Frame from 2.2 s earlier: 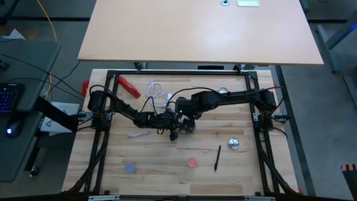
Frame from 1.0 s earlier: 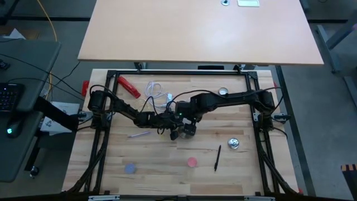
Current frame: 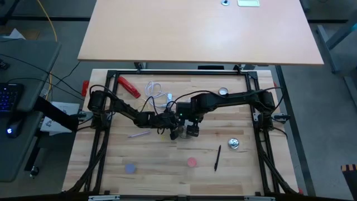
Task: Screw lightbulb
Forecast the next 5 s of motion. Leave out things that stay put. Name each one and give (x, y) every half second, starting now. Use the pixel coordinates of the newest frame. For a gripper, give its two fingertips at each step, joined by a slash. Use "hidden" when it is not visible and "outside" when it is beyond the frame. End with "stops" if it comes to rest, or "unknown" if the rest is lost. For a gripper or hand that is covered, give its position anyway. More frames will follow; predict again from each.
robot's left gripper: (182, 123)/(182, 123) (182, 123)/(182, 123) (181, 121)/(181, 121) (179, 115)/(179, 115) (183, 107)/(183, 107) (186, 112)/(186, 112) (188, 113)/(188, 113) (187, 114)/(187, 114) (188, 118)/(188, 118) (188, 121)/(188, 121) (187, 124)/(187, 124)
robot's right gripper: (190, 129)/(193, 119) (192, 129)/(193, 119) (192, 129)/(193, 119) (192, 129)/(193, 119) (192, 129)/(193, 119) (191, 129)/(193, 119) (191, 129)/(192, 119) (191, 129)/(192, 119) (191, 127)/(192, 116) (194, 122)/(195, 112) (197, 116)/(198, 105)

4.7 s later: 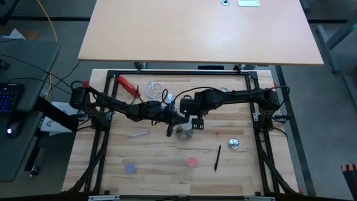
robot's left gripper: (187, 122)/(187, 122) (186, 123)/(186, 123) (186, 121)/(186, 121) (186, 120)/(186, 120) (186, 120)/(186, 120) (186, 120)/(186, 120) (186, 120)/(186, 120) (186, 119)/(186, 119) (186, 118)/(186, 118) (176, 124)/(176, 124) (179, 127)/(179, 127)
robot's right gripper: (194, 119)/(196, 108) (199, 113)/(202, 102) (207, 117)/(211, 108) (204, 124)/(207, 114) (199, 120)/(200, 117) (192, 119)/(192, 119) stops

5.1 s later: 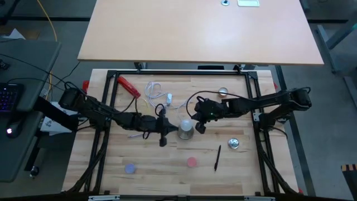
robot's left gripper: (178, 129)/(178, 129) (182, 135)/(182, 135) (187, 135)/(187, 135) (187, 134)/(187, 134) (187, 130)/(187, 130) (187, 130)/(187, 130) (186, 129)/(186, 129) (187, 128)/(187, 128) (186, 128)/(186, 128) (185, 126)/(185, 126) (185, 120)/(185, 120)
robot's right gripper: (191, 117)/(191, 117) (190, 117)/(190, 117) (189, 117)/(189, 117) (187, 118)/(187, 118) (187, 117)/(187, 117) (188, 118)/(188, 118) (189, 121)/(189, 121) (190, 120)/(190, 120) (190, 121)/(190, 121) (191, 122)/(191, 122) (194, 125)/(194, 125)

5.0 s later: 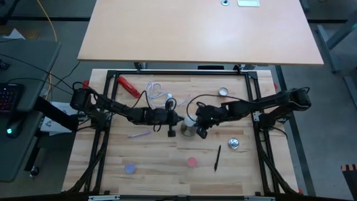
robot's left gripper: (185, 120)/(185, 120) (185, 116)/(185, 116) (181, 108)/(181, 108) (180, 127)/(180, 127) (186, 126)/(186, 126) (187, 129)/(187, 129) (187, 125)/(187, 125) (187, 121)/(187, 121) (186, 109)/(186, 109) (178, 107)/(178, 107) (181, 128)/(181, 128)
robot's right gripper: (194, 125)/(194, 125) (194, 126)/(194, 126) (198, 131)/(198, 131) (196, 116)/(196, 116) (194, 114)/(194, 114) (191, 115)/(191, 115) (191, 117)/(191, 117) (195, 118)/(195, 118) (194, 125)/(194, 125) (195, 123)/(195, 123) (191, 110)/(191, 110)

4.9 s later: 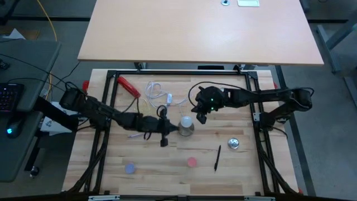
robot's left gripper: (179, 128)/(179, 128) (187, 131)/(187, 131) (186, 127)/(186, 127) (185, 126)/(185, 126) (184, 123)/(184, 123) (179, 108)/(179, 108) (159, 105)/(159, 105) (171, 116)/(171, 116) (185, 127)/(185, 127) (185, 126)/(185, 126) (184, 124)/(184, 124)
robot's right gripper: (191, 111)/(191, 111) (188, 111)/(188, 111) (186, 113)/(186, 113) (187, 118)/(187, 118) (191, 118)/(191, 118) (194, 124)/(194, 124) (206, 134)/(206, 134) (200, 123)/(200, 123) (192, 106)/(192, 106) (184, 108)/(184, 108) (183, 111)/(183, 111)

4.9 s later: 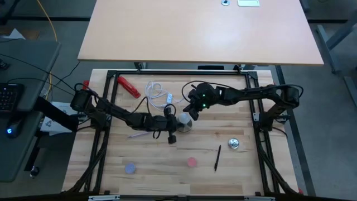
robot's left gripper: (184, 125)/(184, 125) (184, 122)/(184, 122) (182, 118)/(182, 118) (183, 107)/(183, 107) (173, 89)/(173, 89) (169, 96)/(169, 96) (171, 107)/(171, 107) (175, 131)/(175, 131) (182, 124)/(182, 124) (185, 117)/(185, 117) (185, 119)/(185, 119)
robot's right gripper: (183, 110)/(183, 110) (184, 114)/(184, 114) (187, 114)/(187, 114) (190, 125)/(190, 125) (197, 138)/(197, 138) (197, 138)/(197, 138) (197, 128)/(197, 128) (193, 113)/(193, 113) (199, 116)/(199, 116) (195, 108)/(195, 108) (190, 108)/(191, 108)

